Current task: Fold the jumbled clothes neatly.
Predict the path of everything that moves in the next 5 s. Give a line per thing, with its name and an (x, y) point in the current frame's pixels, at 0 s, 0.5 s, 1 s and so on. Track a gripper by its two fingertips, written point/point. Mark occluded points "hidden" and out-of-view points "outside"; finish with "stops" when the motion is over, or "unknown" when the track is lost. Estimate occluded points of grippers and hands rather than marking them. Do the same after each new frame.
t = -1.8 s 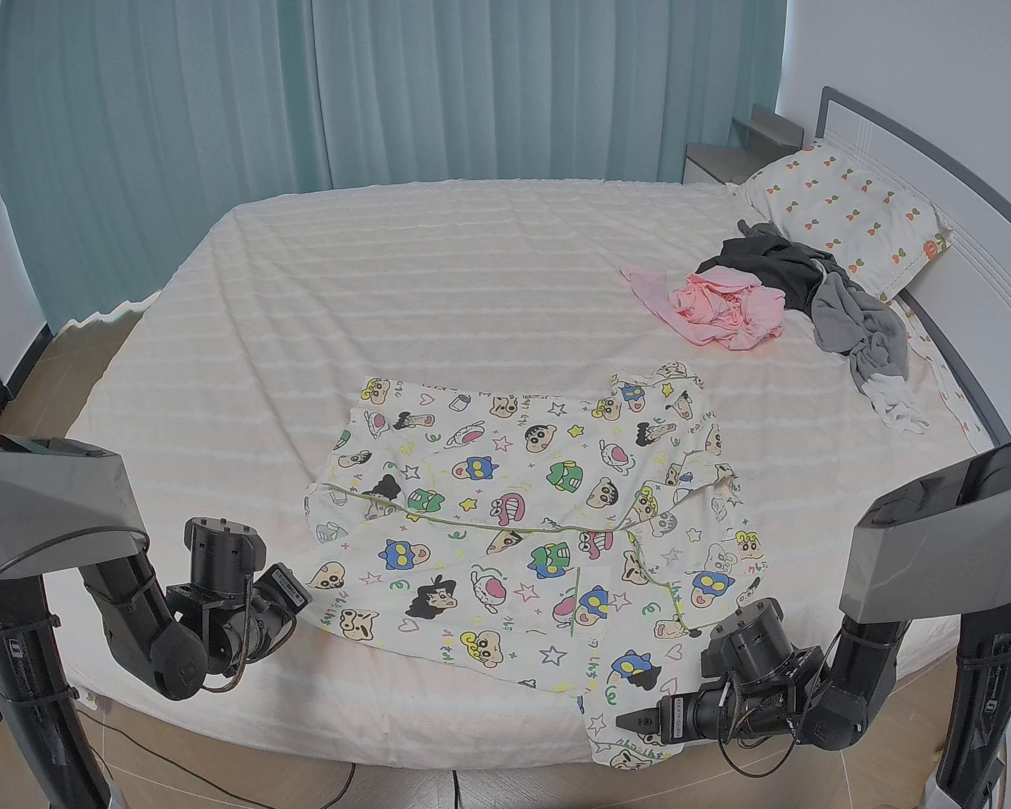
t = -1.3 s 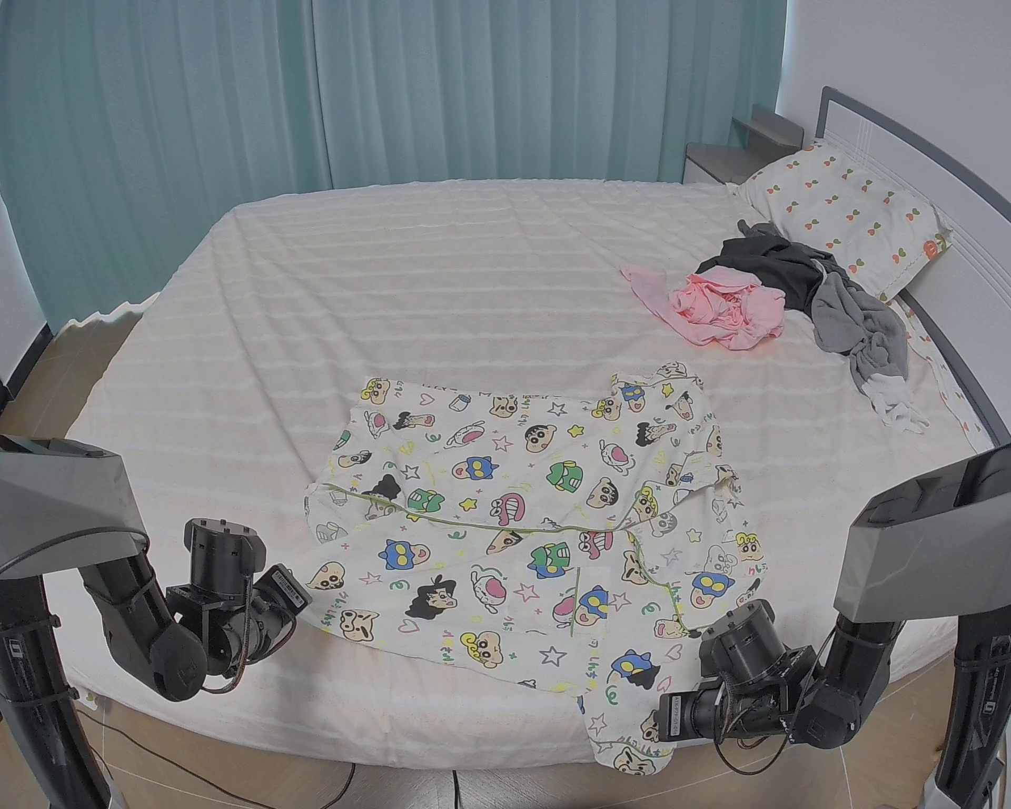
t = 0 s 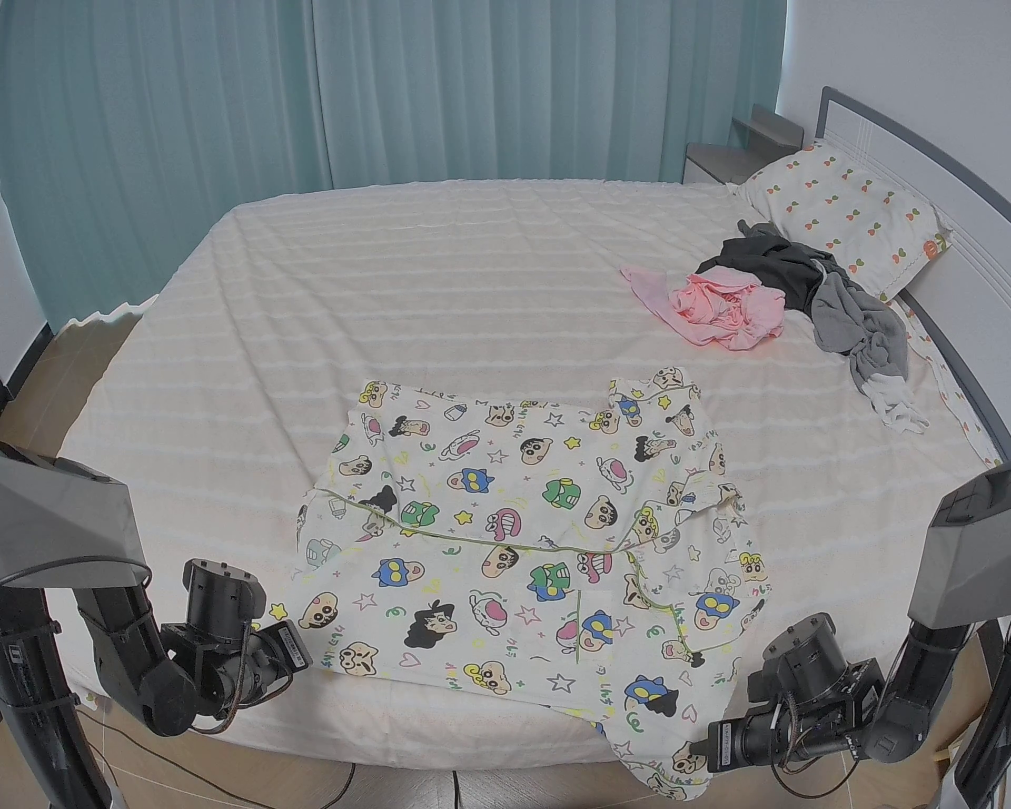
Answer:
white cartoon-print pajama shirt: (540, 550) (542, 547) (544, 544) (543, 535) (539, 517) stops
robot's left gripper: (284, 646)/(287, 645) (284, 677)/(287, 676) (293, 650)/(296, 649) (316, 527)/(319, 525) (344, 495)/(346, 493) (324, 515)/(377, 475) (295, 494)/(344, 446) (306, 578)/(336, 514) (303, 579)/(317, 518) (310, 618)/(328, 561) (311, 621)/(330, 565)
robot's right gripper: (695, 750)/(698, 749) (700, 764)/(703, 764) (701, 736)/(704, 736) (712, 620)/(715, 620) (702, 561)/(704, 562) (699, 558)/(703, 560) (688, 535)/(732, 557) (719, 542)/(764, 567) (700, 549)/(748, 588) (693, 568)/(746, 596) (686, 573)/(737, 600)

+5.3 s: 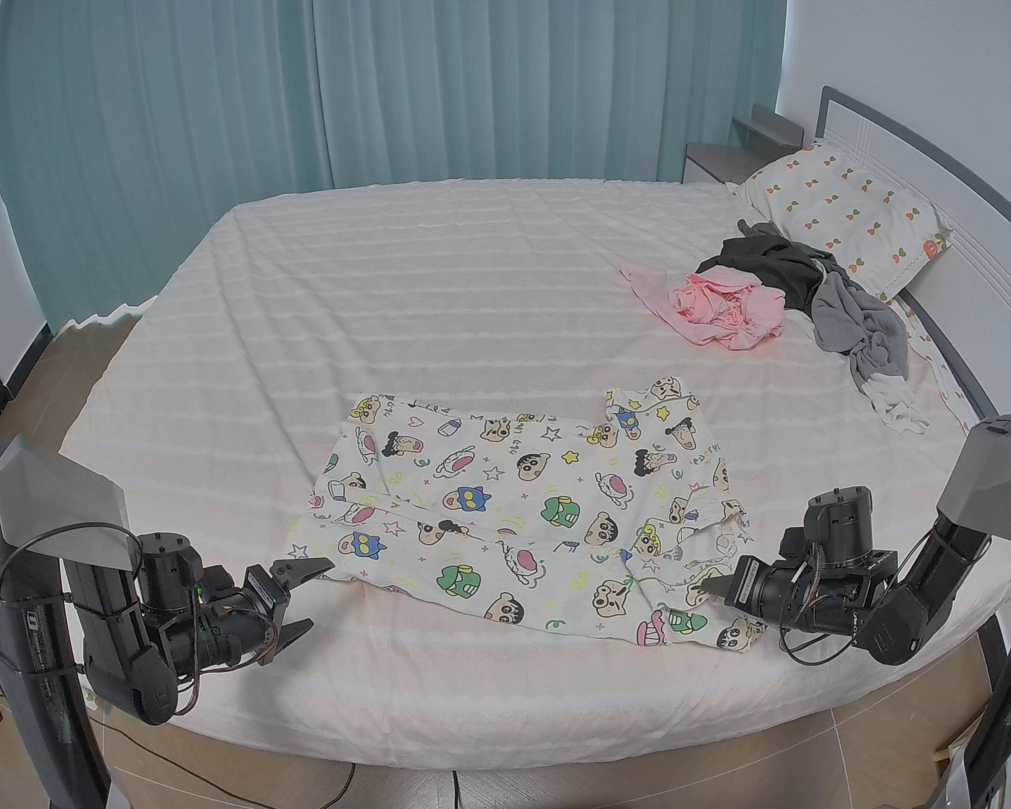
robot's left gripper: (311, 621)/(330, 565) (311, 621)/(331, 565) (312, 624)/(335, 570) (314, 624)/(341, 572) (315, 626)/(343, 575) (315, 627)/(343, 575) (316, 627)/(344, 576) (314, 625)/(342, 574) (313, 624)/(341, 573) (312, 621)/(339, 569) (296, 594)/(318, 537)
robot's right gripper: (704, 584)/(718, 592) (711, 579)/(713, 580) (713, 564)/(715, 565) (714, 543)/(716, 545) (713, 579)/(716, 581) (722, 612)/(728, 615) (705, 599)/(763, 620) (664, 558)/(716, 587) (641, 553)/(689, 585) (663, 512)/(707, 552) (729, 530)/(768, 569)

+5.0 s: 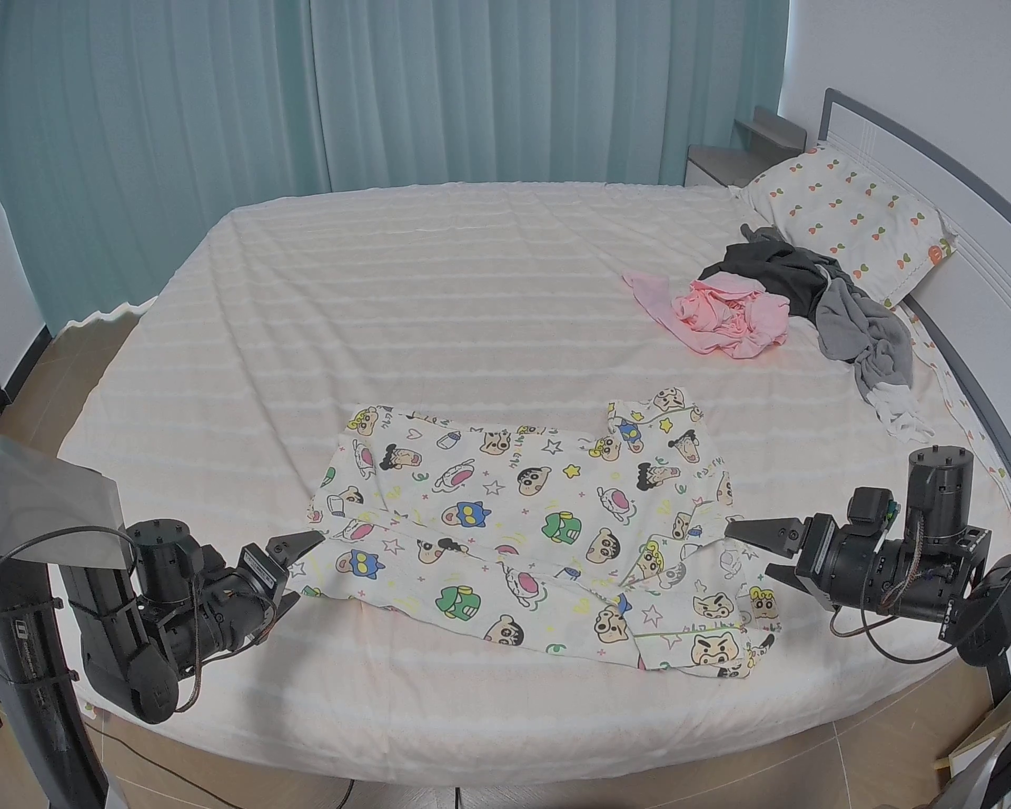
white cartoon-print pajama shirt: (537, 536) (541, 579) (542, 590) stops
robot's left gripper: (296, 594)/(318, 537) (287, 586)/(316, 537) (278, 555)/(329, 542) (289, 557)/(336, 563) (291, 567)/(338, 582) (308, 582)/(320, 587) (305, 586)/(307, 587) (307, 589)/(310, 590) stops
robot's right gripper: (729, 530)/(768, 569) (734, 535)/(773, 570) (731, 543)/(772, 574) (725, 557)/(767, 584) (722, 562)/(765, 588) (720, 566)/(763, 591) (718, 569)/(761, 595) (714, 618)/(766, 628) (710, 667)/(758, 668) (698, 687)/(744, 683) (714, 690)/(716, 689)

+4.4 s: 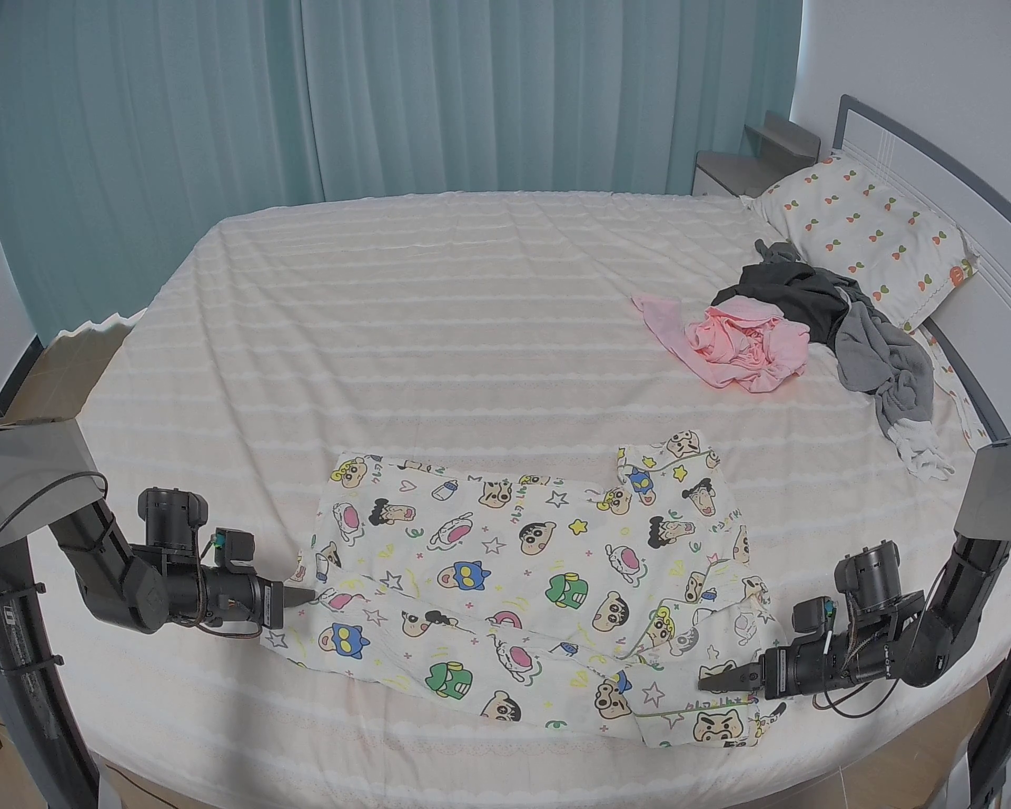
robot's left gripper: (309, 593)/(312, 594) (308, 596)/(311, 597) (301, 619)/(304, 620) (290, 592)/(308, 596) (275, 585)/(324, 597) (278, 578)/(326, 598) (303, 592)/(306, 594) (294, 595)/(296, 595) (272, 613)/(274, 613) (248, 625)/(251, 625) (251, 641)/(253, 642)
robot's right gripper: (701, 684)/(747, 681) (714, 687)/(717, 687) (715, 659)/(717, 659) (716, 654)/(718, 654) (715, 668)/(717, 668) (714, 670)/(716, 670) (714, 671)/(716, 671) (714, 671)/(716, 670) (716, 666)/(717, 666) stops

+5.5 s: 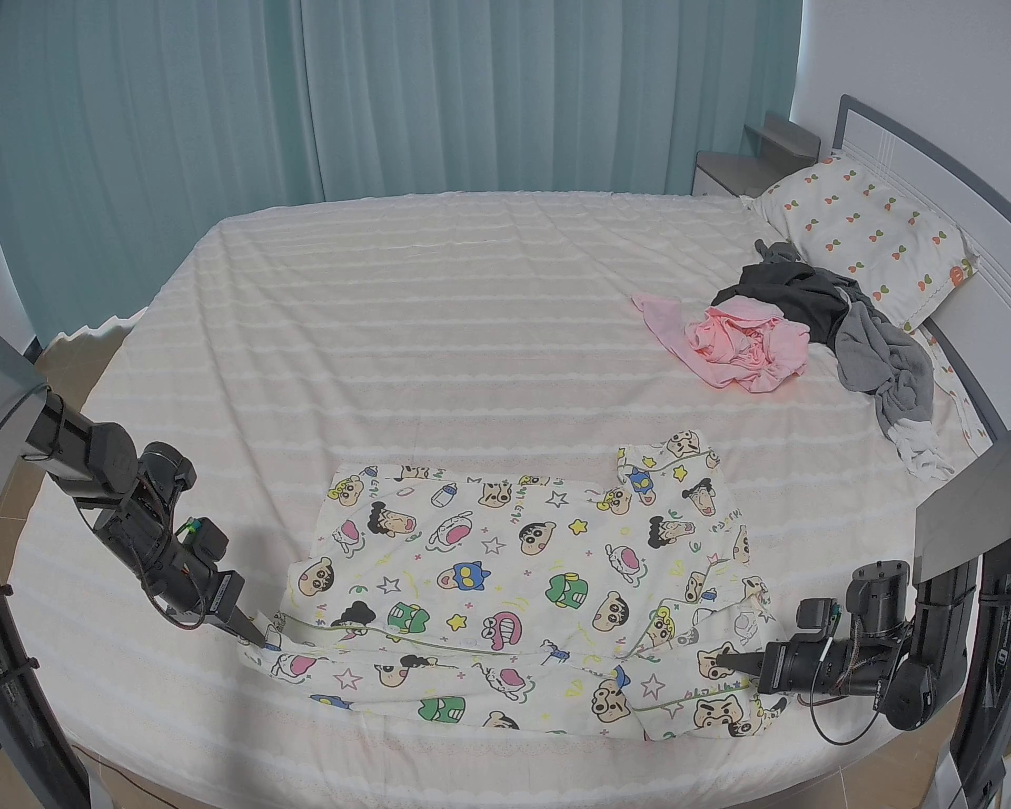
white cartoon-print pajama shirt: (531, 600) (531, 600) (531, 600) (531, 600) (531, 600) (532, 618) (534, 635) stops
robot's left gripper: (259, 644)/(261, 644) (283, 618)/(286, 618) (280, 622)/(296, 621) (247, 612)/(299, 604) (233, 603)/(283, 592) (236, 583)/(285, 568) (259, 537)/(312, 514) (309, 506)/(366, 489) (324, 515)/(380, 499) (347, 518)/(364, 513) (338, 493)/(341, 492)
robot's right gripper: (719, 660)/(721, 660) (719, 659)/(721, 659) (719, 659)/(721, 659) (725, 654)/(727, 654) (710, 641)/(755, 642) (737, 587)/(780, 592) stops

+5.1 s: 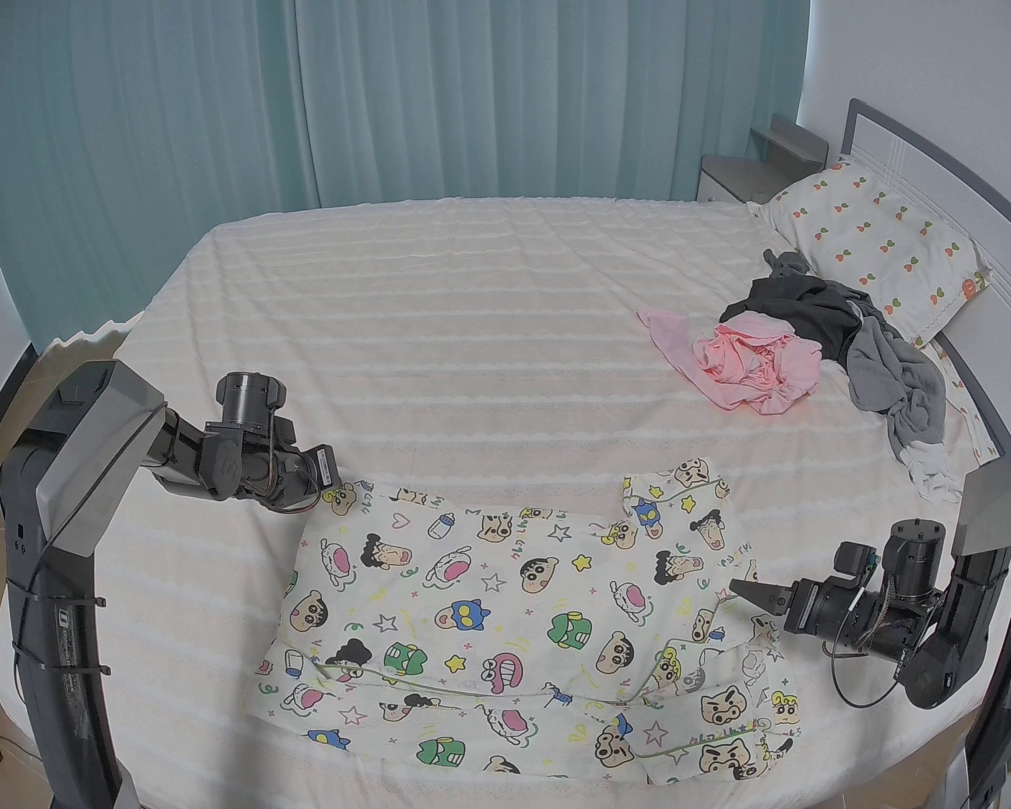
robot's left gripper: (335, 484)/(338, 483) (323, 469)/(326, 468) (323, 477)/(330, 474) (319, 500)/(371, 478) (349, 501)/(362, 495) (342, 497)/(345, 496) (335, 488)/(337, 487) (334, 492)/(336, 491) (329, 487)/(332, 486) (316, 479)/(319, 478) (307, 467)/(309, 465)
robot's right gripper: (734, 584)/(775, 591) (734, 534)/(773, 552) (726, 506)/(766, 529) (724, 516)/(763, 537) (719, 505)/(758, 526) (711, 488)/(752, 514) (690, 487)/(734, 510) (700, 506)/(703, 508) (706, 491)/(708, 492) (713, 498)/(714, 499) (718, 483)/(720, 484)

